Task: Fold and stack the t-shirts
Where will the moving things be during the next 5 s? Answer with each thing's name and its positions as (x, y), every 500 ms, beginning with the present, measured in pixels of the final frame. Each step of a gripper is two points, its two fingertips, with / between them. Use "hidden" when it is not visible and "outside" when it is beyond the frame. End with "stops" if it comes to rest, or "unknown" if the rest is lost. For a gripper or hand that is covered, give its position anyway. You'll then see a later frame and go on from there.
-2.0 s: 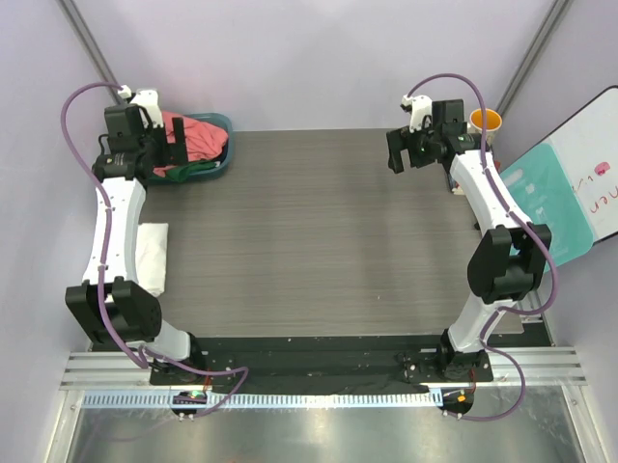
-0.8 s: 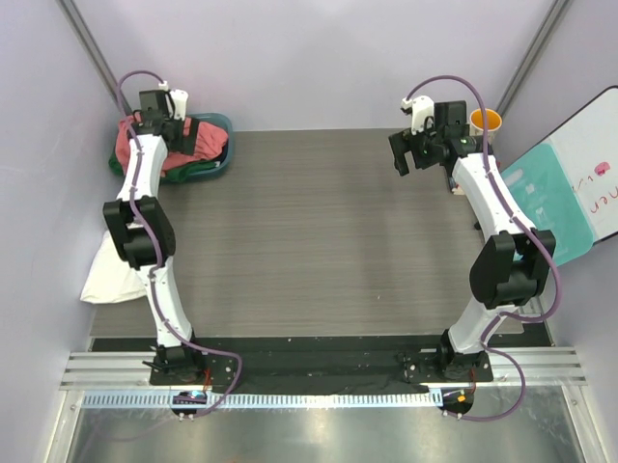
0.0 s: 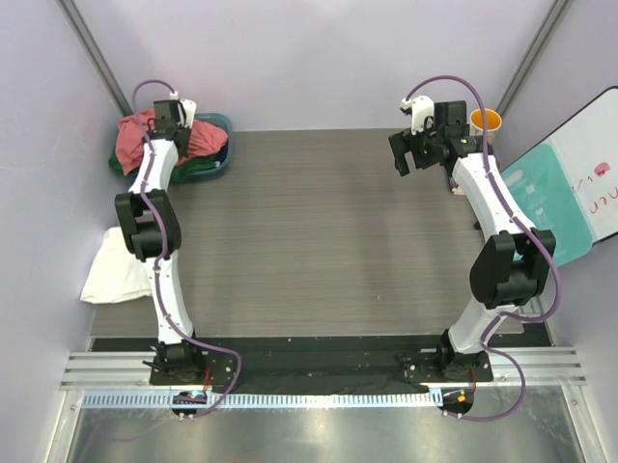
coral red t-shirt: (170, 141) (186, 131) (271, 141) (330, 180) (323, 199) (323, 199) (323, 199) (323, 199) (313, 194) (285, 180) (317, 188)
robot's left gripper: (175, 151)/(175, 151) (174, 100)/(174, 100) (276, 88)/(277, 89) (289, 116)/(311, 137) (285, 159)/(301, 186) (204, 167)/(236, 179) (184, 170)/(219, 177) (181, 170)/(216, 177) (181, 173)/(215, 179) (177, 172)/(212, 175) (195, 151)/(228, 158)
robot's right gripper: (396, 166)/(425, 152) (397, 166)/(426, 151) (388, 140)/(419, 124) (356, 133)/(382, 115) (366, 172)/(390, 156) (332, 212)/(346, 185) (292, 224)/(302, 196) (296, 228)/(304, 206) (293, 205)/(293, 205) (275, 95)/(276, 94) (400, 144)/(400, 144)

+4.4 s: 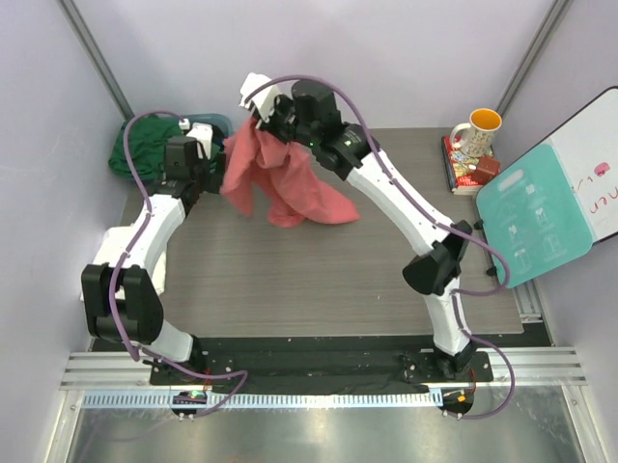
coral red t-shirt: (280, 178) (311, 186) (343, 194) (369, 201) (369, 201) (369, 201) (369, 201) (369, 200) (350, 190) (294, 185) (290, 186)
robot's left gripper: (180, 174)/(214, 179) (181, 152)/(216, 156) (244, 179)/(267, 197) (274, 181)/(286, 205) (304, 196)/(308, 221) (299, 187)/(305, 211) (304, 185)/(309, 204) (310, 191)/(310, 191) (276, 164)/(276, 164) (259, 175)/(259, 175) (247, 179)/(247, 179)
robot's right gripper: (264, 115)/(264, 114) (386, 104)/(387, 104) (393, 199)/(408, 178) (390, 183)/(413, 157) (392, 179)/(418, 154) (390, 180)/(416, 155) (389, 182)/(414, 157) (389, 182)/(414, 158) (383, 180)/(407, 157) (325, 188)/(342, 162) (283, 207)/(299, 183)

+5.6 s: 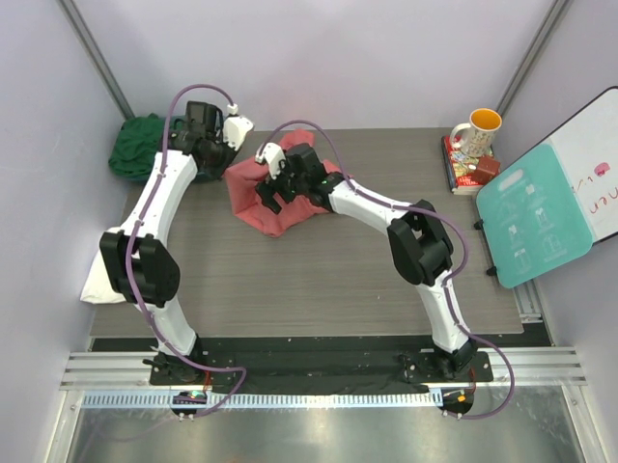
coral red t-shirt: (286, 185) (284, 183) (292, 186) (300, 189) (305, 191) (306, 194) (306, 195) (313, 196) (320, 209) stops
robot's left gripper: (222, 172)/(222, 172) (215, 174)/(215, 174) (217, 176)/(217, 176) (217, 170)/(217, 170) (220, 172)/(220, 172) (220, 180)/(220, 180) (220, 183)/(220, 184) (218, 187)/(218, 187) (218, 179)/(218, 179) stops
robot's right gripper: (263, 204)/(278, 181) (279, 201)/(279, 201) (346, 166)/(346, 165) (388, 212)/(399, 193) (342, 184)/(355, 168) (332, 208)/(342, 194) (341, 207)/(341, 207) (383, 173)/(383, 173) (410, 290)/(407, 260) (371, 244)/(377, 227) (367, 255)/(371, 242)

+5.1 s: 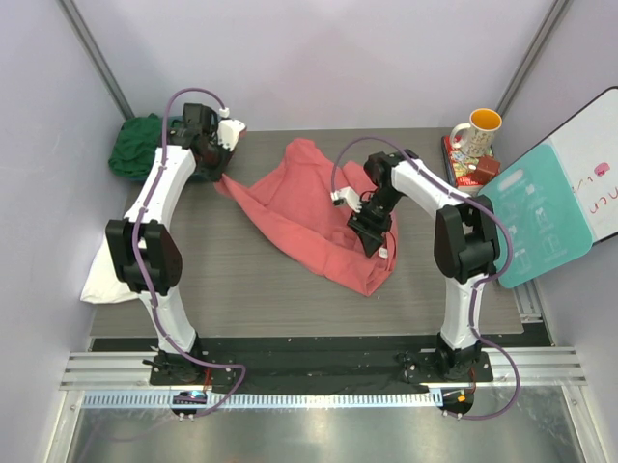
coral red t-shirt: (321, 213) (321, 212) (320, 173) (315, 135) (314, 129) (328, 131) (345, 91) (347, 136) (340, 197) (334, 210) (334, 210)
robot's left gripper: (220, 178)/(220, 178) (221, 179)/(221, 179) (213, 169)/(213, 169) (184, 107)/(184, 108) (174, 83)/(174, 83) (191, 62)/(191, 62) (186, 5)/(186, 5) (215, 134)/(216, 134) (229, 205)/(229, 205) (234, 198)/(234, 198) (238, 194)/(238, 194)
robot's right gripper: (367, 256)/(370, 244) (365, 259)/(365, 259) (382, 157)/(382, 157) (405, 77)/(405, 77) (447, 43)/(447, 43) (459, 29)/(459, 29) outside (443, 175)/(447, 164) (430, 239)/(432, 206) (398, 253)/(402, 240) (401, 260)/(407, 252)

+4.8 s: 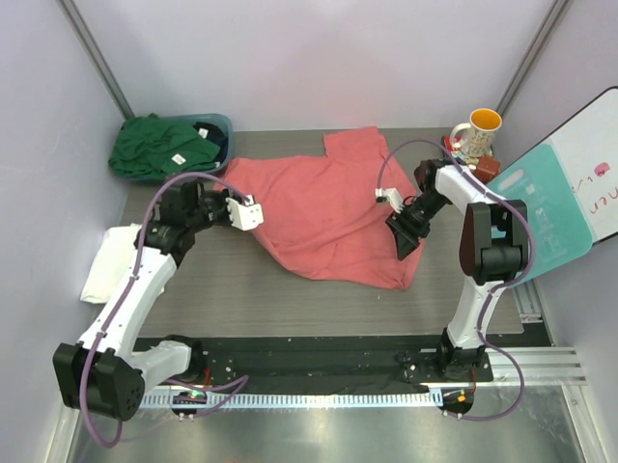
coral red t-shirt: (334, 210) (334, 210) (334, 210) (334, 207) (342, 187) (350, 165) (341, 152) (349, 135) (351, 154) (348, 187) (346, 220)
robot's left gripper: (236, 195)/(236, 195) (241, 193)/(241, 193) (242, 191)/(242, 192) (243, 189)/(243, 189) (225, 130)/(225, 130) (212, 106)/(212, 106) (190, 79)/(190, 79) (173, 43)/(173, 43) (137, 58)/(137, 59) (138, 48)/(138, 48) (226, 115)/(226, 115)
robot's right gripper: (399, 258)/(405, 250) (402, 259)/(408, 254) (402, 259)/(403, 257) (408, 238)/(408, 238) (457, 118)/(457, 118) (475, 90)/(475, 90) (532, 41)/(532, 41) (558, 9)/(558, 9) outside outside (459, 64)/(459, 64)

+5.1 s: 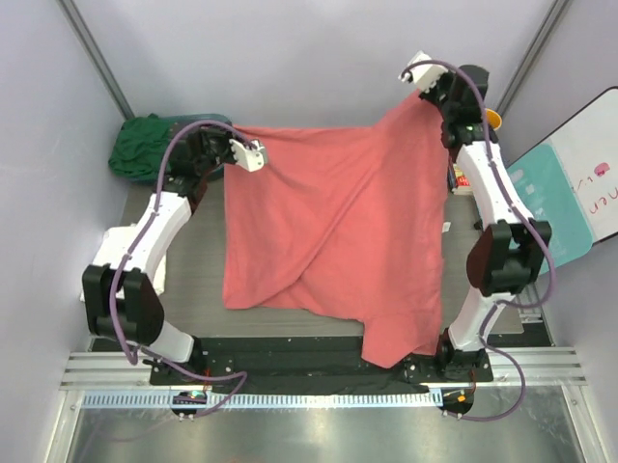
coral red t-shirt: (346, 224) (342, 196) stops
robot's left gripper: (230, 124)/(230, 124) (229, 121)/(231, 149) (204, 114)/(213, 146) (234, 214)/(230, 237) (232, 194)/(236, 214) (226, 234)/(235, 245) (228, 239)/(236, 247) stops
robot's right gripper: (449, 76)/(449, 76) (426, 95)/(449, 74) (436, 144)/(457, 113) (410, 262)/(412, 235) (404, 264)/(406, 240) (399, 262)/(402, 240) (395, 257)/(397, 236) (395, 262)/(396, 249) (395, 264)/(396, 251) (406, 277)/(407, 258) (417, 305)/(413, 284)

